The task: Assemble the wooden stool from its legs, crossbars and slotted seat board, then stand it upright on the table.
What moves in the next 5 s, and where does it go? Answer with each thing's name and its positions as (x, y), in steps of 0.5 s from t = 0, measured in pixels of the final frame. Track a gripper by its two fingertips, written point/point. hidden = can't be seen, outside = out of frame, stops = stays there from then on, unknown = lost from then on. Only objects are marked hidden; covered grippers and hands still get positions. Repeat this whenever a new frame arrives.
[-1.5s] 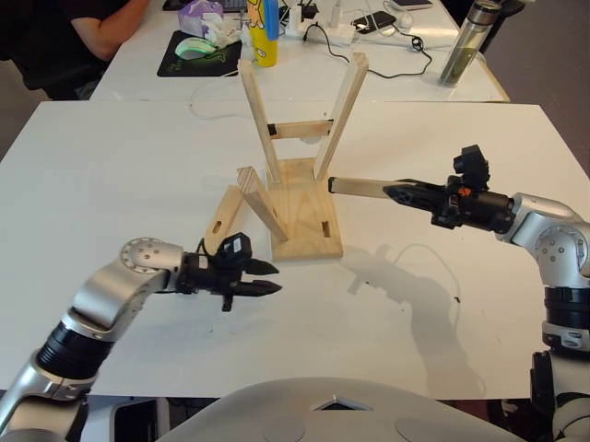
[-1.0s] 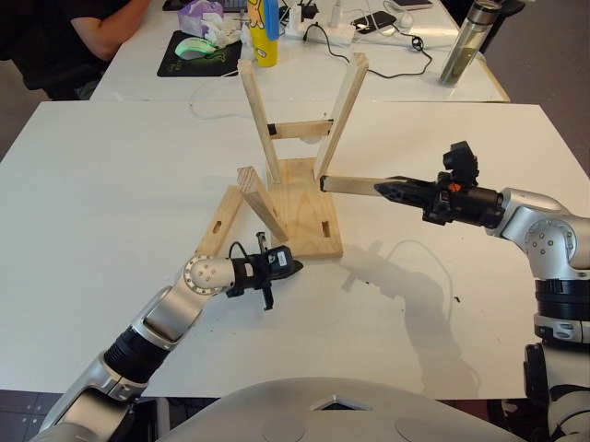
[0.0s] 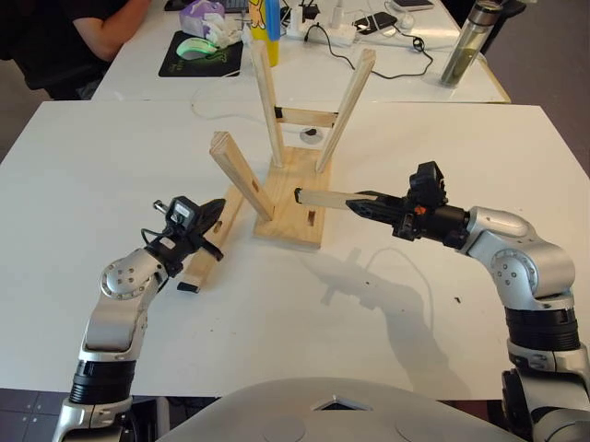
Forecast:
partly assembled wooden stool: (291, 154) (293, 154) (294, 154) (296, 154) (297, 153) (297, 151) (296, 149) (296, 149) (296, 149) (300, 150) (305, 150)
short wooden crossbar with black ends: (335, 200) (319, 197) (303, 194) (303, 187) (303, 181) (302, 178) (298, 177) (296, 178) (294, 179) (301, 183) (310, 187)
left gripper: (222, 199)/(226, 201) (233, 189)/(238, 192) (243, 179)/(250, 182) (246, 180)/(253, 184) (246, 178)/(254, 182) (246, 176)/(254, 180) (243, 174)/(252, 178) (242, 173)/(251, 178) (241, 174)/(250, 179) (245, 175)/(255, 180) (252, 176)/(261, 181)
right gripper: (346, 203)/(354, 193) (329, 199)/(335, 189) (312, 196)/(315, 185) (310, 189)/(313, 177) (310, 183)/(314, 172) (309, 180)/(313, 169) (306, 180)/(310, 169) (303, 181)/(307, 170) (300, 183)/(305, 172) (293, 190)/(298, 174) (300, 189)/(307, 166)

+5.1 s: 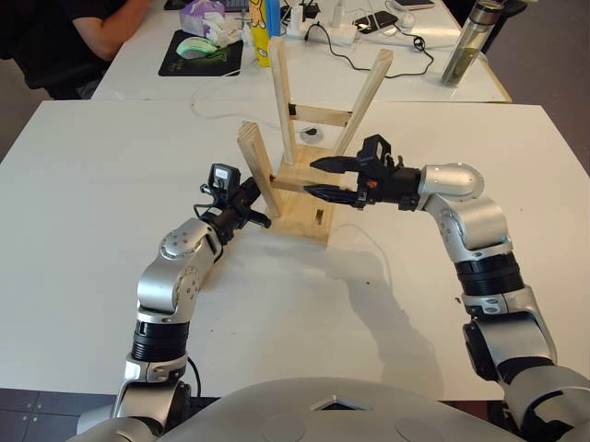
short wooden crossbar with black ends: (312, 188) (316, 202) (320, 216) (321, 219) (321, 216) (322, 215) (322, 215) (322, 215) (322, 213) (323, 205) (319, 195)
left gripper: (254, 176)/(262, 181) (246, 172)/(253, 176) (238, 168)/(244, 171) (224, 168)/(232, 176) (239, 175)/(252, 199) (250, 210)/(264, 236) (259, 223)/(273, 247) (266, 222)/(280, 247) (272, 220)/(286, 245) (272, 218)/(287, 242) (260, 199)/(278, 222)
right gripper: (302, 188)/(310, 164) (313, 203)/(321, 181) (323, 219)/(332, 198) (297, 214)/(312, 201) (294, 214)/(309, 201) (326, 221)/(338, 201) (339, 236)/(350, 219) (339, 230)/(350, 214) (339, 220)/(348, 205) (341, 216)/(345, 206) (341, 209)/(345, 198)

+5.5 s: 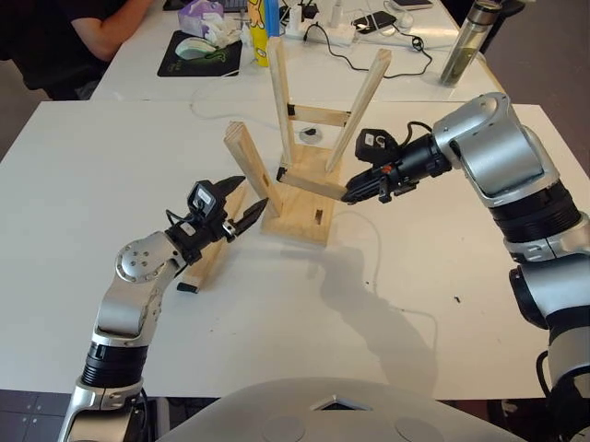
partly assembled wooden stool: (301, 150) (303, 150) (303, 150) (299, 152) (292, 154) stops
short wooden crossbar with black ends: (315, 185) (312, 188) (307, 188) (299, 184) (290, 180) (290, 182) (294, 185) (293, 187) (288, 186) (282, 188) (279, 189)
left gripper: (246, 177)/(268, 198) (251, 178)/(277, 197) (252, 180)/(279, 198) (247, 181)/(276, 197) (240, 182)/(271, 196) (239, 182)/(271, 196) (242, 183)/(273, 198) (242, 185)/(273, 199) (238, 186)/(270, 200) (235, 186)/(268, 197) (233, 185)/(266, 193)
right gripper: (340, 200)/(346, 187) (336, 200)/(340, 188) (332, 197)/(336, 185) (327, 191)/(329, 177) (322, 185)/(324, 170) (321, 188)/(325, 172) (324, 192)/(327, 178) (324, 195)/(326, 180) (317, 191)/(320, 176) (307, 195)/(312, 182) (301, 198)/(306, 185)

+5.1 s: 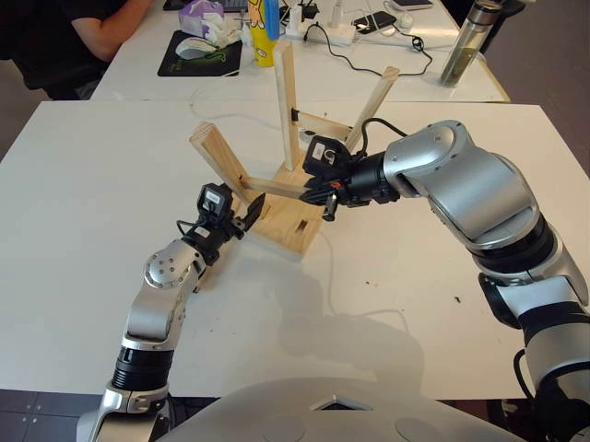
partly assembled wooden stool: (290, 158) (286, 156) (288, 156) (289, 156) (290, 157) (290, 157) (291, 157) (308, 160) stops
short wooden crossbar with black ends: (278, 189) (274, 184) (276, 179) (277, 180) (278, 181) (278, 181) (280, 181) (301, 190) stops
left gripper: (232, 184)/(265, 192) (228, 183)/(262, 191) (230, 183)/(264, 192) (230, 182)/(264, 191) (231, 182)/(265, 190) (231, 181)/(265, 190) (233, 181)/(267, 189) (252, 184)/(284, 196) (257, 184)/(289, 197) (256, 185)/(284, 201) (249, 200)/(268, 221)
right gripper: (300, 198)/(304, 185) (291, 192)/(298, 178) (284, 182)/(289, 168) (285, 183)/(290, 170) (286, 185)/(292, 172) (287, 185)/(292, 172) (288, 185)/(294, 172) (282, 198)/(286, 180) (273, 176)/(285, 140) (335, 135)/(356, 102) (387, 241)/(407, 217)

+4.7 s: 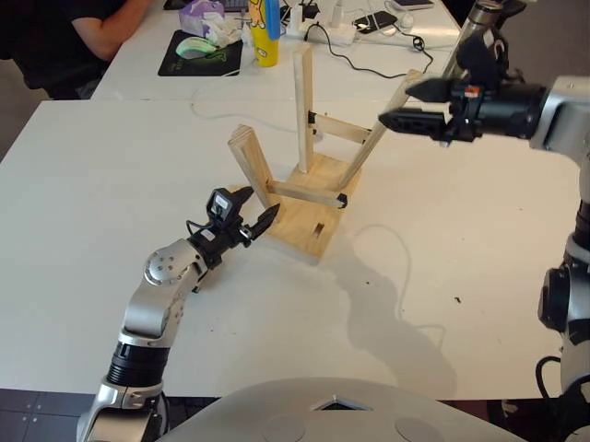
partly assembled wooden stool: (312, 161) (310, 161) (310, 158) (317, 149) (325, 143) stops
short wooden crossbar with black ends: (306, 193) (304, 193) (304, 190) (316, 179) (331, 170) (328, 170) stops
slotted wooden stool leg: (213, 239) (213, 239) (213, 239) (213, 239) (213, 239) (213, 239) (217, 241) (228, 244) (240, 248) (262, 253) (295, 259)
left gripper: (254, 187)/(280, 203) (236, 202)/(255, 222) (216, 201)/(234, 221) (216, 198)/(233, 217) (209, 208)/(234, 221) (197, 229)/(234, 234) (202, 245)/(237, 251) (214, 244)/(237, 258) (225, 243)/(238, 264) (247, 247)/(253, 272) (277, 256)/(284, 281)
right gripper: (378, 117)/(404, 90) (360, 254)/(380, 232) (316, 264)/(340, 247) (322, 244)/(349, 231) (331, 240)/(358, 225) (320, 250)/(346, 233) (318, 254)/(341, 236) (319, 252)/(337, 235) (320, 250)/(333, 234) (321, 248)/(331, 233) (323, 244)/(331, 233)

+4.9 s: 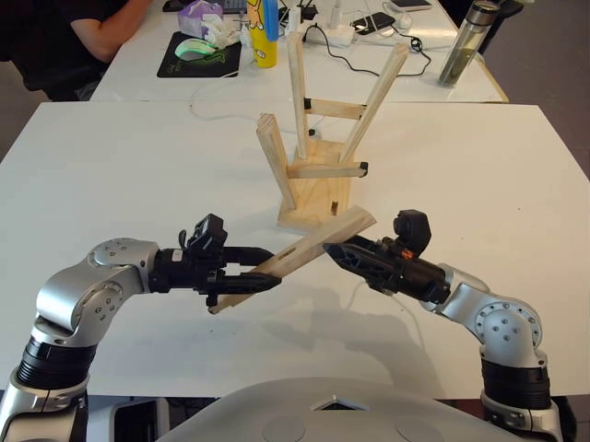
slotted wooden stool leg: (293, 259) (302, 259) (311, 250) (351, 247) (399, 217) (415, 192) (409, 182) (402, 171) (392, 164) (382, 162) (374, 162)
left gripper: (276, 256)/(282, 281) (283, 256)/(291, 281) (286, 245)/(294, 269) (276, 227)/(288, 254) (282, 216)/(296, 234) (292, 211)/(305, 220) (297, 206)/(306, 214) (299, 203)/(307, 210) stops
right gripper: (323, 245)/(333, 234) (322, 241)/(323, 231) (325, 234)/(326, 226) (362, 237)/(365, 228) (409, 209)/(412, 200) (423, 185)/(426, 174) (414, 176)/(419, 163) (404, 169)/(409, 152) (391, 166)/(394, 144) (378, 167)/(379, 144) (369, 168)/(370, 144)

